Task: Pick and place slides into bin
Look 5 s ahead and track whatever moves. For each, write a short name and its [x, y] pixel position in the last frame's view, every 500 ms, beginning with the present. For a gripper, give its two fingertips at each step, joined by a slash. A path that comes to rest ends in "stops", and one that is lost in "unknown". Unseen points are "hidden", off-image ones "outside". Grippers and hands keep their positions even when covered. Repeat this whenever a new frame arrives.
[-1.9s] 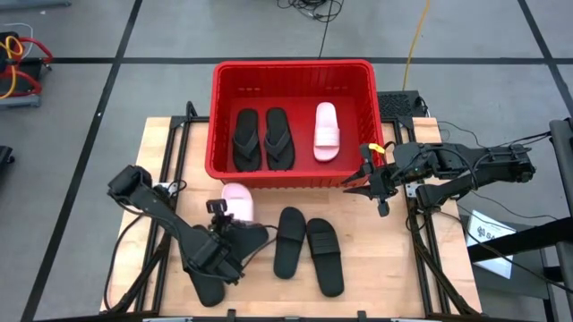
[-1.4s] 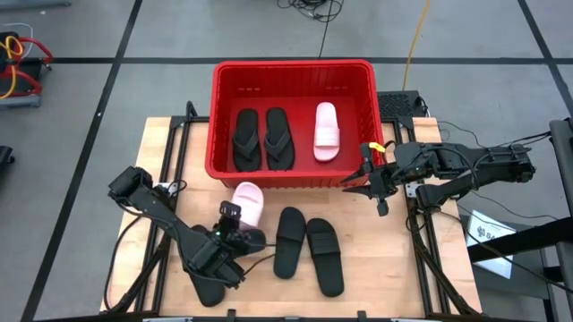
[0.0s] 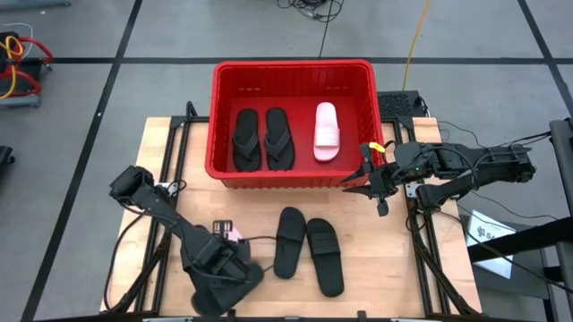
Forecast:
pink slide: [228, 255] [220, 237] [217, 240] [204, 255] [200, 254] [197, 252] [200, 242] [209, 237] [222, 235] [238, 232] [253, 226]
black slide: [228, 287] [237, 266] [236, 270] stops
robot's left gripper: [226, 251]/[226, 251] [219, 227]/[219, 227] [215, 226]/[215, 226] [202, 238]/[202, 238] [191, 241]/[191, 241] [187, 236]/[187, 236] [193, 220]/[193, 220] [202, 216]/[202, 216] [218, 217]/[218, 217] [237, 207]/[237, 207] [256, 202]/[256, 202]
robot's right gripper: [342, 190]/[340, 183] [342, 190]/[340, 183] [342, 190]/[340, 183] [342, 190]/[340, 183] [342, 190]/[340, 183] [342, 190]/[340, 183] [341, 188]/[339, 182] [340, 187]/[338, 180] [340, 187]/[338, 180] [339, 187]/[337, 180] [322, 187]/[321, 180]

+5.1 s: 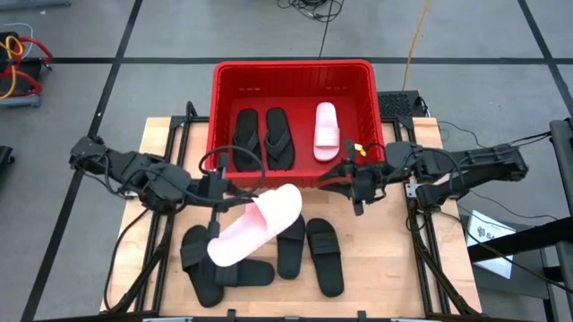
pink slide: [256, 225] [255, 225] [256, 225] [256, 225] [259, 224] [259, 224] [259, 222] [269, 187] [288, 123] [311, 94] [314, 92]
robot's left gripper: [257, 201]/[257, 201] [258, 199]/[258, 199] [259, 199]/[259, 199] [259, 199]/[259, 199] [264, 197]/[264, 197] [264, 197]/[264, 197] [264, 193]/[264, 194] [260, 185]/[260, 195] [260, 184]/[260, 193] [261, 176]/[261, 186] [262, 163]/[264, 172]
robot's right gripper: [319, 187]/[317, 180] [306, 196]/[305, 188] [305, 197]/[303, 188] [306, 201]/[302, 186] [301, 207]/[297, 193] [299, 202]/[298, 200] [299, 201]/[298, 199] [303, 178]/[303, 176] [322, 138]/[323, 136] [334, 111]/[335, 110] [322, 125]/[323, 123]

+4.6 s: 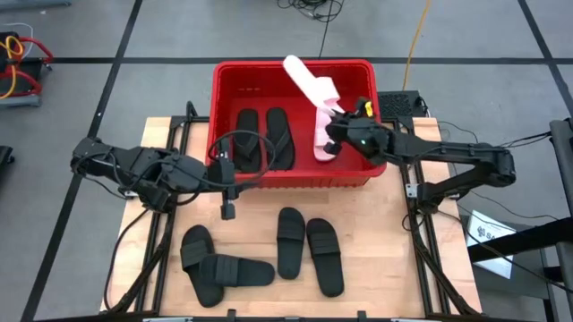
pink slide: [315, 88] [314, 93] [313, 99] [311, 104] [308, 111] [309, 115] [311, 116] [310, 120] [309, 124] stops
robot's left gripper: [261, 173]/[262, 183] [262, 161]/[264, 170] [263, 153]/[265, 162] [263, 152]/[264, 161] [261, 142]/[263, 151] [259, 137]/[261, 145] stops
robot's right gripper: [330, 113]/[331, 111] [320, 128]/[321, 127] [322, 113]/[323, 112] [322, 118]/[323, 117] [313, 126]/[314, 125] [312, 130]/[312, 129] [316, 129]/[317, 128] [315, 132]/[316, 131] [312, 137]/[313, 137] [320, 137]/[321, 136] [319, 139]/[322, 136]

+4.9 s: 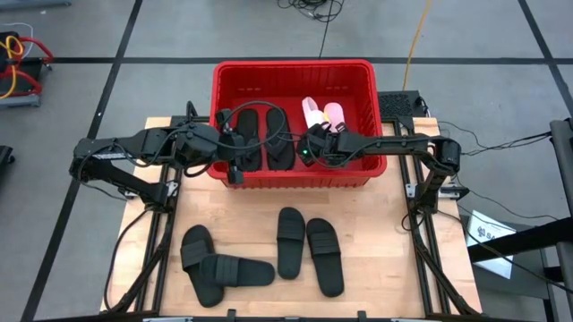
pink slide: [313, 124] [312, 129] [310, 134] [309, 140] stops
robot's left gripper: [259, 137]/[260, 146] [259, 137]/[260, 146] [258, 137]/[260, 146] [250, 139]/[252, 147] [227, 176]/[231, 183] [215, 221]/[220, 226] [212, 260]/[217, 264] [212, 264]/[215, 268] [215, 267]/[218, 271] [223, 263]/[225, 267] [228, 257]/[230, 261]
robot's right gripper: [319, 139]/[322, 137] [313, 147]/[321, 141] [308, 143]/[317, 136] [318, 129]/[322, 124] [330, 129]/[331, 129] [335, 140]/[335, 140] [331, 144]/[331, 144] [329, 143]/[329, 143] [328, 147]/[328, 147] stops

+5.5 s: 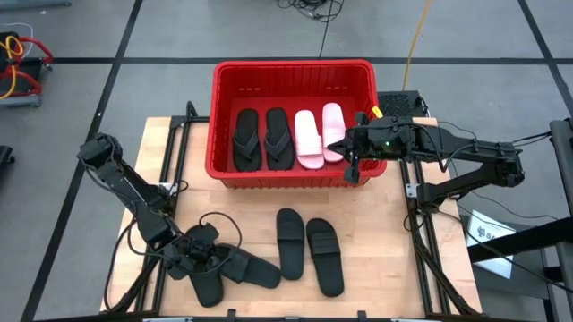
black slide: [244, 267] [249, 268] [254, 270] [259, 261] [265, 220] [261, 156] [254, 117] [257, 120] [261, 125] [266, 124] [269, 125]
robot's left gripper: [230, 261]/[230, 261] [232, 265]/[232, 265] [235, 275]/[235, 275] [245, 265]/[245, 265] [246, 224]/[246, 224] [252, 159]/[252, 159] [251, 118]/[251, 118] [255, 122]/[255, 122] [259, 128]/[259, 128] [267, 124]/[267, 124] [268, 124]/[268, 124]
robot's right gripper: [328, 147]/[328, 147] [328, 147]/[328, 147] [328, 147]/[328, 147] [328, 147]/[328, 147] [331, 145]/[331, 145] [339, 142]/[339, 142] stops

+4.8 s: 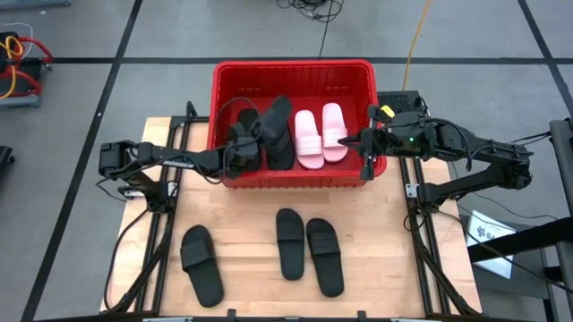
black slide: [269, 124] [269, 127] [270, 130] [271, 134] stops
robot's left gripper: [268, 123]/[268, 123] [268, 124]/[268, 124] [269, 130]/[269, 130] [270, 132]/[271, 132] [271, 134]/[273, 133] [272, 137]/[276, 136] [274, 136]/[277, 135] [270, 133]/[272, 133] [268, 132]/[274, 132] [262, 130]/[266, 130] [257, 111]/[261, 113]

